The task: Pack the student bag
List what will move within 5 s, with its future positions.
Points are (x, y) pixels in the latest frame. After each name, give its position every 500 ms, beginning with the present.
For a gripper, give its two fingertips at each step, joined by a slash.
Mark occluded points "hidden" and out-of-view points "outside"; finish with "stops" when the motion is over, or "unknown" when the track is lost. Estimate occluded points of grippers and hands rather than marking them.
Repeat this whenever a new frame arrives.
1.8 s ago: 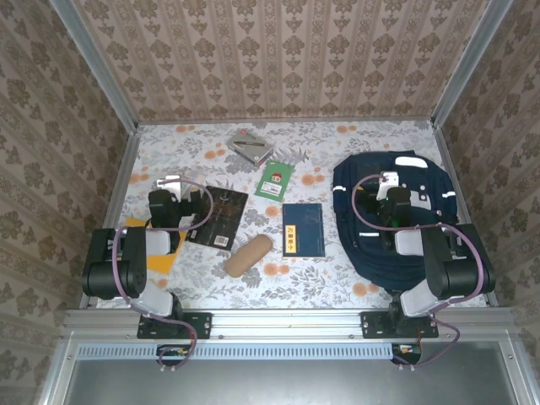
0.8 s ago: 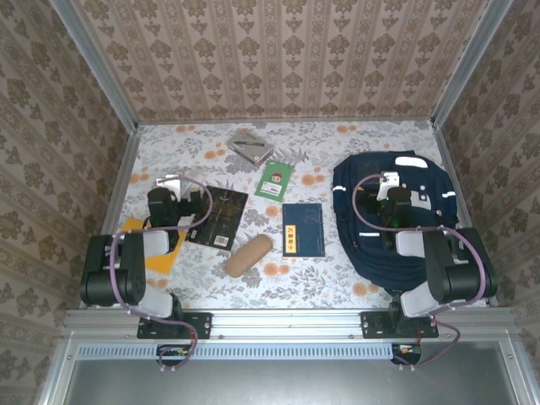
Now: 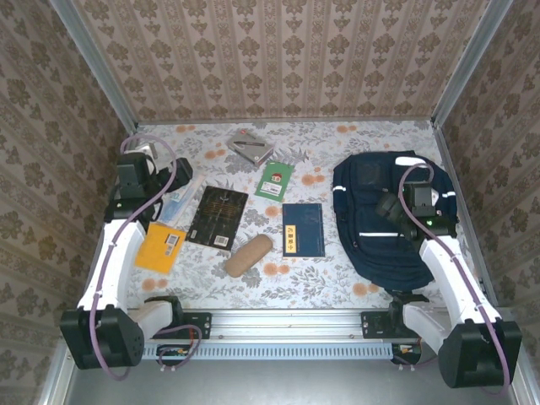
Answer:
navy backpack: (393, 218) (382, 211) (359, 195) (361, 194) (364, 192) (359, 186) (351, 178) (350, 179) (348, 177) (346, 176) (343, 176)
blue book with yellow label: (303, 230) (303, 230) (267, 216) stops
green notebook: (274, 181) (274, 181) (265, 173) stops
brown glasses case: (249, 256) (249, 256) (237, 259) stops
robot's left gripper: (156, 177)/(184, 165) (180, 180)/(209, 173) (210, 189)/(239, 186) (259, 208)/(284, 205) (292, 222)/(311, 220) (295, 203)/(295, 203) (289, 177)/(289, 177) (287, 178)/(287, 178) (286, 174)/(286, 174) stops
robot's right gripper: (387, 205)/(414, 223) (348, 227)/(372, 243) (294, 196)/(319, 207) (320, 195)/(350, 200) (356, 216)/(388, 223) (359, 220)/(390, 226) (357, 237)/(370, 240) (360, 233)/(368, 237) (356, 230)/(364, 235) (348, 230)/(355, 233) (344, 227)/(350, 229)

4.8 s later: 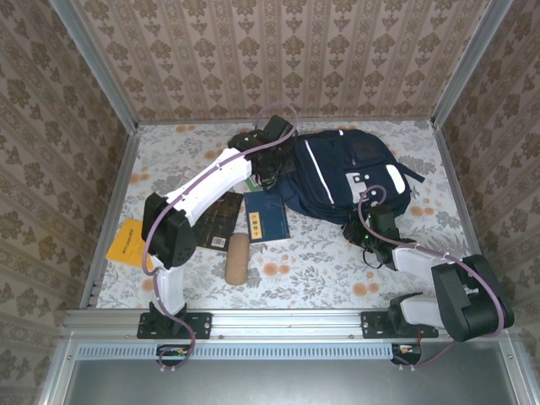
navy backpack: (344, 175) (342, 176) (340, 176) (337, 176) (333, 181) (328, 185) stops
robot's left gripper: (285, 171)/(285, 171) (285, 171)/(285, 171) (284, 171)/(284, 171) (277, 174)/(277, 174) (276, 169)/(280, 167) (262, 193)/(276, 191) (294, 231)/(301, 236) (307, 236)/(313, 241) (312, 234)/(314, 236) stops
robot's right gripper: (346, 228)/(353, 231) (342, 225)/(350, 227) (345, 224)/(345, 224) (336, 225)/(336, 225) (317, 229)/(321, 229) (313, 217)/(324, 216) (338, 215)/(349, 218) (342, 217)/(353, 221) (342, 219)/(354, 223) (340, 227)/(352, 236) (340, 223)/(348, 240)

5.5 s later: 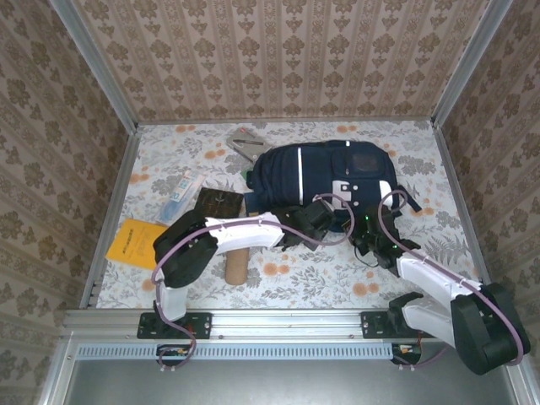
navy backpack: (325, 183) (332, 180) (338, 177) (345, 182) (347, 182) (353, 180) (367, 176) (353, 175) (347, 177) stops
blue book with yellow label: (267, 216) (268, 227) (270, 237) (273, 257) stops
robot's left gripper: (312, 230)/(312, 230) (285, 212)/(285, 212) (290, 211)/(290, 211) (322, 234)/(322, 234) (324, 235)/(324, 235) (319, 228)/(319, 228) (305, 198)/(305, 198) (320, 214)/(320, 214) (337, 225)/(337, 225) stops
robot's right gripper: (346, 226)/(346, 227) (373, 222)/(374, 223) (382, 199)/(384, 201) (367, 197)/(378, 210) (343, 226)/(353, 239) (368, 221)/(368, 222) (398, 205)/(399, 205) (402, 180)/(410, 189) (375, 211)/(386, 221) (358, 220)/(368, 232) (357, 219)/(361, 225)

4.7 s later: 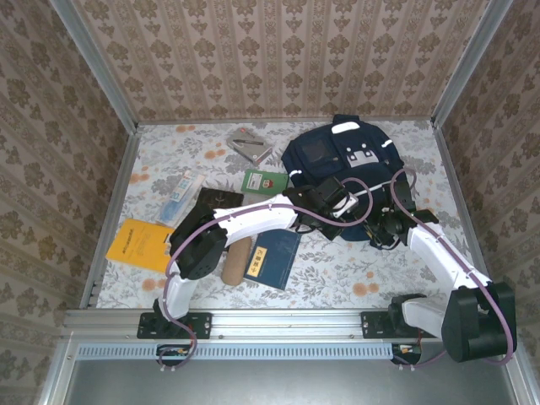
navy backpack: (347, 177) (347, 177) (354, 175) (364, 182) (361, 183) (348, 178) (348, 178) (348, 178) (351, 178) (346, 188) (347, 196)
robot's left gripper: (339, 229)/(339, 229) (337, 228)/(337, 228) (307, 201)/(307, 201) (308, 181)/(308, 181) (303, 172)/(303, 172) (269, 150)/(284, 155) (244, 183)/(264, 184) (232, 195)/(254, 196) (225, 207)/(247, 208) (242, 208)/(262, 208) (270, 205)/(287, 205)
robot's right gripper: (357, 217)/(367, 229) (360, 221)/(360, 222) (373, 216)/(374, 217) (361, 215)/(361, 216) (321, 212)/(322, 213) (298, 193)/(310, 198) (321, 195)/(342, 190) (326, 207)/(345, 195) (334, 199)/(334, 199) (321, 196)/(322, 195) (319, 187)/(319, 187)

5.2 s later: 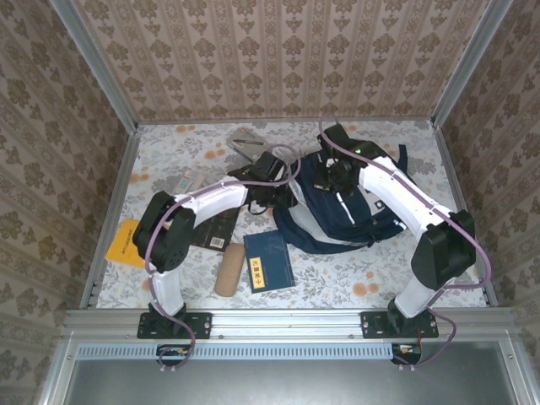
navy backpack: (347, 199) (359, 219) stops
black book: (213, 219) (213, 219) (213, 219) (213, 219) (213, 219) (213, 219) (220, 222) (218, 220) (212, 217) (218, 213) (228, 197)
robot's left gripper: (277, 201)/(293, 201) (282, 192)/(298, 191) (250, 183)/(270, 181) (198, 207)/(220, 200) (185, 215)/(201, 204) (187, 221)/(201, 211) (198, 233)/(210, 223) (198, 235)/(207, 227) stops
robot's right gripper: (320, 187)/(321, 187) (323, 195)/(324, 195) (320, 193)/(321, 193) (307, 197)/(318, 197) (257, 212)/(269, 214) (235, 214)/(246, 217) (236, 218)/(247, 221) (233, 213)/(241, 218) (223, 201)/(229, 206) (223, 207)/(230, 210) (221, 230)/(225, 231)

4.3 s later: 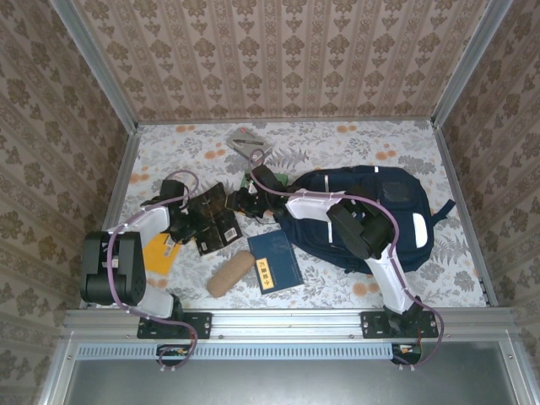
navy backpack: (357, 219) (357, 219) (357, 219) (357, 219) (357, 219) (357, 219) (357, 219) (356, 218) (355, 213) (354, 208) (351, 202)
black book: (213, 219) (224, 203) (234, 188) (242, 175) (239, 166) (236, 168) (236, 180) (246, 184) (268, 187) (295, 189) (323, 191)
robot's left gripper: (196, 236)/(206, 228) (197, 235)/(207, 228) (198, 229)/(210, 221) (199, 194)/(210, 178) (215, 171)/(219, 158) (219, 164)/(219, 162) (218, 172)/(219, 170) (222, 176)/(223, 174) (241, 183)/(243, 181) (279, 178)/(281, 177) (322, 184)/(324, 182)
robot's right gripper: (226, 207)/(233, 210) (214, 225)/(221, 228) (224, 225)/(227, 226) (245, 177)/(247, 179) (237, 172)/(238, 174) (244, 177)/(248, 182) (301, 199)/(313, 201) (310, 213)/(318, 211) (322, 195)/(323, 195) (338, 178)/(339, 178) (344, 166)/(345, 166)

